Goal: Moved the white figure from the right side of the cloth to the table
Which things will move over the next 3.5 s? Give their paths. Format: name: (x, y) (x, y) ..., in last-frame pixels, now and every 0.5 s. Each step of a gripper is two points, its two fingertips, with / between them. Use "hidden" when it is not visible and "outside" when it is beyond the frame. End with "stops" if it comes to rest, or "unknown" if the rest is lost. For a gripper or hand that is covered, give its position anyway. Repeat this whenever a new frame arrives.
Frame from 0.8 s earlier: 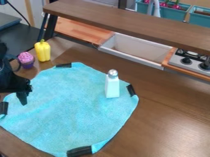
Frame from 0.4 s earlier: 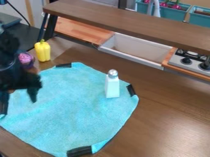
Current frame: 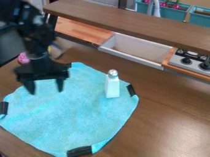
white salt shaker with silver cap: (112, 85) (112, 85) (112, 85) (112, 85) (111, 85) (110, 86) (132, 79) (157, 80)
black robot gripper: (33, 94)/(61, 92) (65, 83)/(90, 81) (84, 79)/(108, 75) (100, 76)/(122, 71) (102, 78)/(120, 75) (104, 80)/(118, 78) (126, 73)/(140, 72) (152, 72)/(166, 73)

